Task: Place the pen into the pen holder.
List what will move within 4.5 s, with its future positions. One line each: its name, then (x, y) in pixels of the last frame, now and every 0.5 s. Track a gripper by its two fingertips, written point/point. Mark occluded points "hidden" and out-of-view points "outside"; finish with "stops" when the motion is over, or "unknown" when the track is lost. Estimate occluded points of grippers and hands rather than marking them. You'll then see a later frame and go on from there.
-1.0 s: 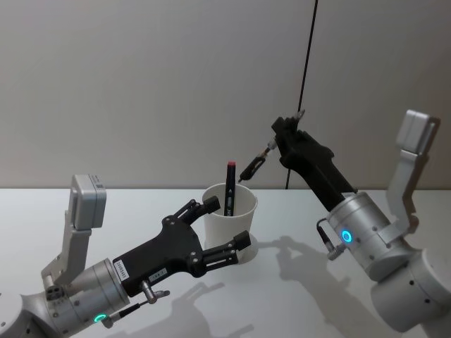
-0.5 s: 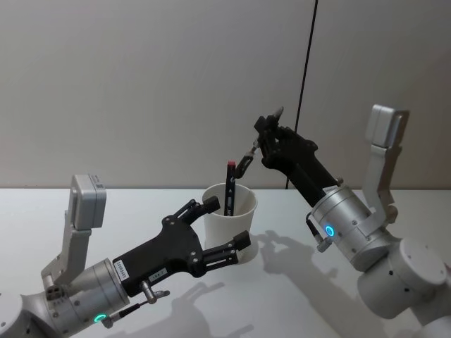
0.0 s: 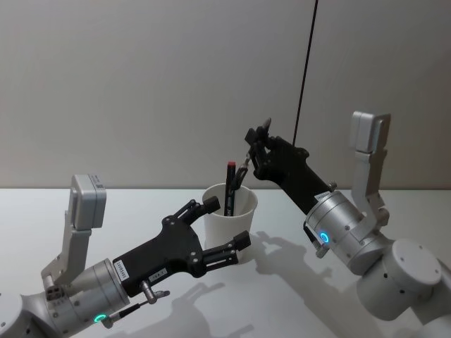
black and clear pen: (250, 156) (245, 176) (240, 195) (237, 207) stops
robot's left gripper: (218, 198)/(247, 232) (218, 198)/(247, 232) (218, 198)/(247, 232) (218, 198)/(247, 232) (218, 198)/(247, 232) (209, 200)/(241, 232) (184, 204)/(221, 233) (157, 205)/(197, 231) (125, 204)/(169, 228) (102, 202)/(149, 224)
robot's right gripper: (252, 129)/(258, 128) (248, 141)/(254, 139) (236, 146)/(259, 140) (232, 146)/(271, 137) (255, 136)/(295, 130) (259, 152)/(299, 144) (269, 191)/(312, 180) (280, 225)/(326, 211) (284, 232)/(329, 217) (283, 232)/(329, 217)

